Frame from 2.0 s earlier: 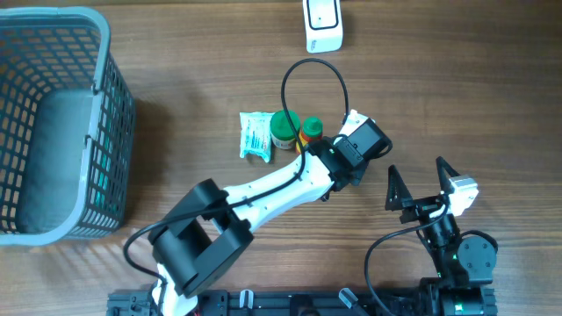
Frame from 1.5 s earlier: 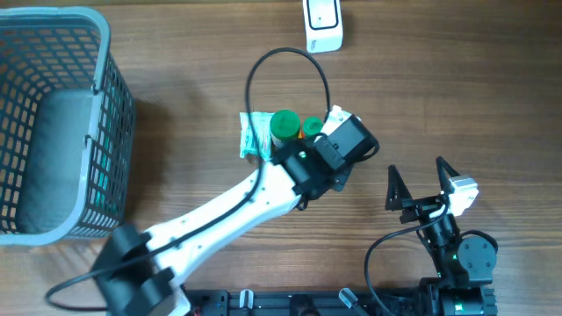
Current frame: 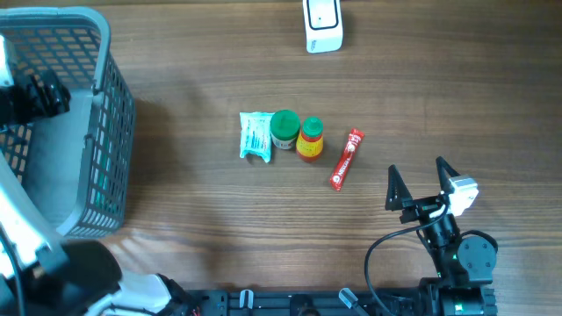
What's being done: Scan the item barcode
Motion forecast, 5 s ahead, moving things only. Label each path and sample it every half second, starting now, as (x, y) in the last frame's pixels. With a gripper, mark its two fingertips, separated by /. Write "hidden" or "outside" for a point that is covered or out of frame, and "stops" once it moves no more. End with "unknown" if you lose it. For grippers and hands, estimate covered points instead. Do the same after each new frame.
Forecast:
green 3M gloves pack: hidden hidden hidden hidden (67, 156) (67, 156) (68, 154) (70, 151) (19, 91) (110, 48) (199, 92)
robot's left gripper: (18, 111)/(69, 95) (51, 124)/(88, 111) (75, 128)/(109, 116) (79, 135)/(112, 123) (85, 141)/(118, 130) (65, 150)/(103, 138) (77, 171)/(116, 160) (89, 164)/(90, 164) (6, 94)/(7, 94) (110, 28)/(112, 28) (205, 100)/(206, 100)

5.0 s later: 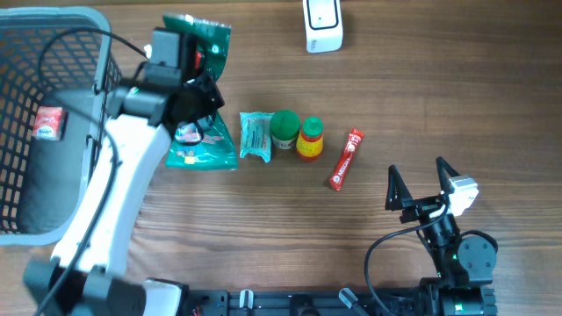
green 3M gloves pack: (199, 92) (232, 114) (236, 133) (231, 133) (227, 133) stops
robot's left gripper: (205, 100)/(206, 100) (237, 122)/(238, 122) (243, 137)/(276, 113) (207, 60)/(250, 31) (15, 101)/(35, 42) (22, 145)/(29, 104) (43, 140)/(47, 119) (42, 146)/(45, 124) (48, 139)/(48, 138) (44, 142)/(44, 139) (60, 163)/(61, 129)

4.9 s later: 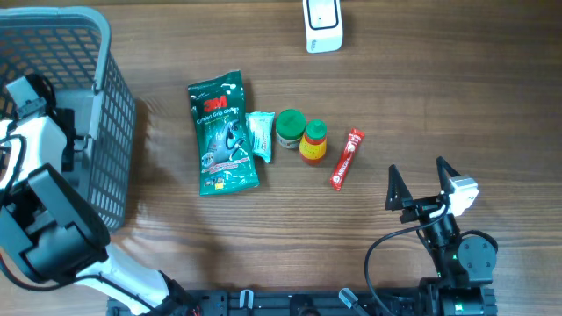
small red and white packet: hidden hidden (2, 68) (125, 75) (252, 121) (289, 163) (292, 169) stops
robot's left gripper: (58, 163)/(59, 127) (60, 146)/(60, 145) (19, 121)/(19, 120) (126, 54)/(126, 53) (255, 145)/(256, 144) (280, 165)/(282, 165) (276, 162)/(292, 158) (243, 75)/(290, 52) outside/(239, 4) (30, 28)/(122, 36) outside/(88, 60)

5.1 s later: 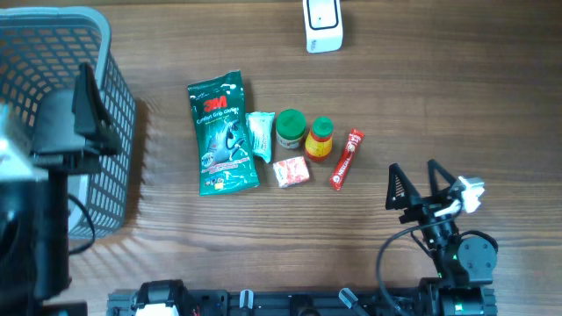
small red and white packet: (292, 172) (292, 172) (292, 172) (292, 172) (291, 172) (288, 173) (288, 173) (291, 172) (300, 189) stops
red and yellow sauce bottle with green cap: (320, 139) (320, 139) (320, 139) (320, 139) (312, 138) stops
robot's left gripper: outside/(86, 68) (22, 160)/(112, 156) (53, 191)/(132, 187) (65, 190)/(139, 186) (93, 194)/(157, 191) stops
robot's right gripper: (394, 166)/(427, 162) (385, 173)/(377, 183) (366, 182)/(365, 190) (311, 176)/(346, 178) (295, 164)/(321, 164) (294, 163)/(320, 166) (298, 166)/(315, 175) (306, 171)/(306, 171) (346, 203)/(349, 205) (311, 191)/(323, 196) (300, 183)/(316, 190)

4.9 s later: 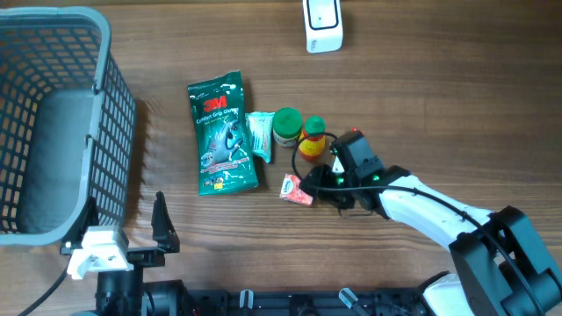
small red and white packet: (298, 190) (299, 190) (304, 200) (309, 211) (351, 171) (393, 131) (382, 59) (346, 14) (330, 2) hidden hidden
robot's right gripper: (301, 186)/(318, 193) (306, 188)/(312, 191) (318, 202)/(319, 203) (320, 213)/(321, 215) (331, 204)/(331, 205) (404, 143)/(405, 143) (389, 62)/(390, 62) outside outside outside outside

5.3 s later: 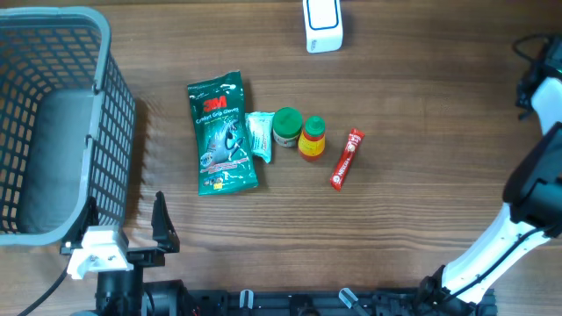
red stick sachet: (347, 159) (347, 159) (347, 159) (347, 159) (347, 159) (347, 159) (353, 160) (373, 152) (372, 157) (357, 188) (357, 165)
robot's right gripper: outside (560, 135)/outside (413, 96)/(441, 125) (331, 133)/(361, 147) (340, 146)/(357, 155) (340, 161)/(345, 163) (357, 158)/(360, 159) (362, 153)/(387, 158) (369, 161)/(370, 162) (355, 194)/(355, 194) (354, 174)/(354, 174)

